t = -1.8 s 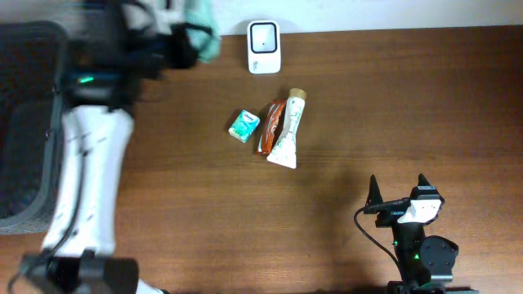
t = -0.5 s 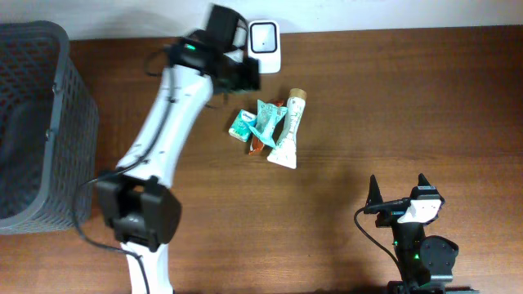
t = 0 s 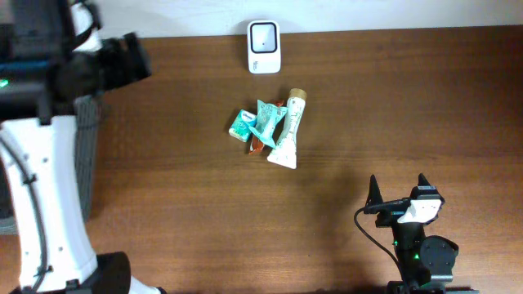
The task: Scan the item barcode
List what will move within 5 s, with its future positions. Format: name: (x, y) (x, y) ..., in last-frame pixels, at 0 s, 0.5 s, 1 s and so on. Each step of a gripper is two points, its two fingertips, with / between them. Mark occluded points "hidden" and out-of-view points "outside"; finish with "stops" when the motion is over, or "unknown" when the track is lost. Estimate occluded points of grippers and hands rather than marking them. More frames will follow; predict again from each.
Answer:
robot's left gripper: (102, 80)/(148, 59) (103, 118)/(150, 98) (146, 119)/(197, 112) (82, 148)/(148, 140) (136, 154)/(187, 146) (134, 158)/(185, 154) (124, 158)/(177, 153) (128, 169)/(181, 170) (117, 214)/(172, 217) (128, 214)/(179, 214) (137, 200)/(186, 199)

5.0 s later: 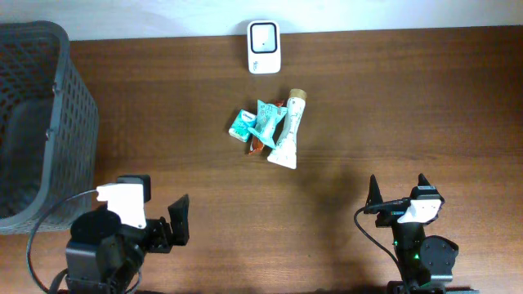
robot's left gripper: (137, 200)/(186, 199) (122, 190)/(173, 185) (128, 187)/(178, 184) (117, 212)/(170, 215) (108, 228)/(162, 229) stops

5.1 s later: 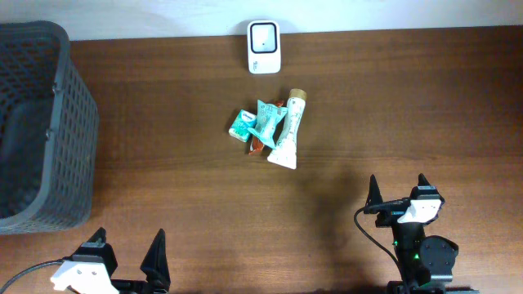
light teal wipes pouch: (268, 123) (268, 123) (268, 123) (268, 123) (268, 123) (268, 123) (267, 122) (262, 122) (258, 122) stops
small teal tissue pack: (244, 125) (244, 125) (244, 125) (244, 125) (244, 125) (244, 125) (243, 125) (237, 122) (231, 117) (226, 111) (226, 111)
red-brown snack bar: (266, 127) (266, 127) (266, 127) (266, 127) (266, 127) (266, 127) (266, 127) (259, 125) (253, 122) (250, 118) (250, 118)
robot's right gripper: (374, 177)/(416, 175) (372, 174)/(414, 171) (375, 208)/(412, 172) (371, 127)/(417, 107) (328, 108)/(347, 93) (334, 107)/(366, 115) (283, 110)/(304, 113) (267, 122)/(279, 125) (241, 137)/(253, 138) (272, 93)/(295, 96) (286, 124)/(308, 126)

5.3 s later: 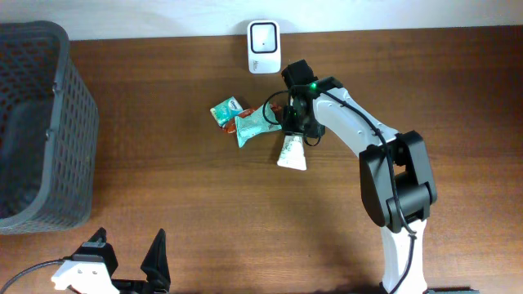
white tube with gold cap: (294, 131) (295, 129) (287, 75) (282, 27) (338, 45) (431, 88) (518, 131) (521, 137) stops
robot's left gripper: (108, 230)/(162, 230) (108, 230)/(162, 230) (108, 230)/(162, 230) (108, 230)/(162, 230) (112, 238)/(164, 238) (115, 248)/(167, 247) stops
robot's right gripper: (290, 131)/(303, 132) (293, 133)/(296, 133) (284, 70)/(285, 69) (266, 18)/(267, 18) (275, 28)/(275, 28) (465, 48)/(465, 48) outside (504, 103)/(509, 118) (354, 80)/(366, 94) (249, 113)/(269, 117) (232, 118)/(267, 120)

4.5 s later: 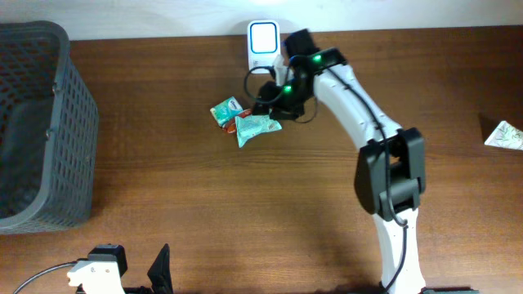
light teal wipes pouch: (257, 124) (257, 124) (262, 126) (269, 130) (270, 129) (270, 129) (272, 126) (270, 123) (272, 135) (275, 143) (275, 143)
robot's right gripper: (249, 113)/(269, 117) (232, 118)/(267, 120) (250, 134)/(284, 135) (256, 111)/(289, 113) (258, 120)/(290, 122) (266, 130)/(291, 131) (285, 136)/(286, 136) (264, 115)/(265, 116) (278, 136)/(284, 142) (313, 120)/(323, 125) (263, 138)/(283, 127)

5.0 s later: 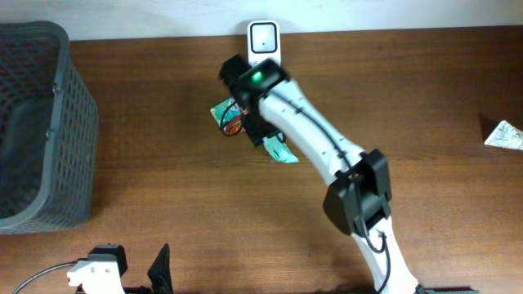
light teal wipes pouch: (275, 143) (271, 143) (266, 142) (277, 141) (297, 147) (306, 147) (306, 147) (305, 146) (285, 75) (269, 28) (264, 23)
robot's right gripper: (263, 138)/(283, 127) (269, 150)/(287, 139) (267, 143)/(268, 143) (279, 141)/(279, 141) (329, 145)/(338, 150) (315, 130)/(341, 131) (287, 139)/(315, 133) (300, 156)/(311, 154) (280, 73)/(288, 73) (264, 29)/(268, 29) (265, 42)/(267, 42)

